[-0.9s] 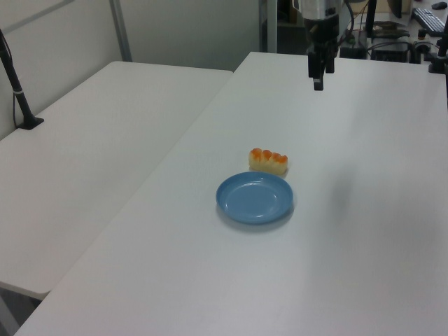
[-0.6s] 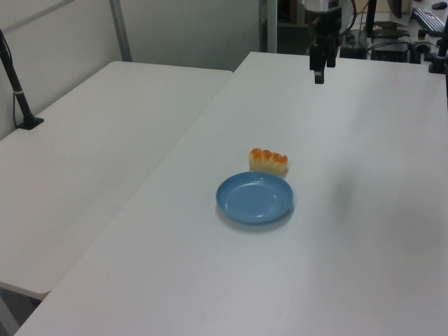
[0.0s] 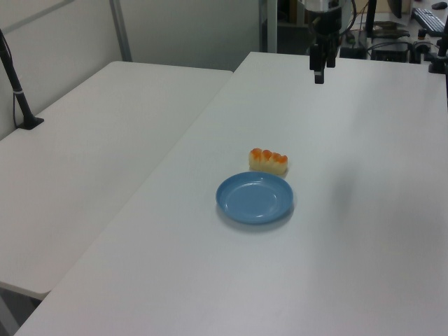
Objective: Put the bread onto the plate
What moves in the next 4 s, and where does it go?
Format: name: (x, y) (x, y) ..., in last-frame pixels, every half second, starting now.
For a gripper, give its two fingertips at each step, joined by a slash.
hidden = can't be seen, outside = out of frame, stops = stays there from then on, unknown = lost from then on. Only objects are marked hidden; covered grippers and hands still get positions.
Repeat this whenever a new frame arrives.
golden bread roll: (268, 162) (268, 162) (268, 162) (268, 162) (267, 163) (256, 161) (250, 172) (253, 195) (253, 195)
gripper: (331, 68)/(320, 83) (331, 69)/(320, 84) (317, 67)/(306, 82) (280, 109)/(268, 124) (272, 159)/(265, 172) (260, 142)/(255, 150) (251, 176)/(247, 187) (257, 179)/(249, 200) (314, 80)/(300, 96)

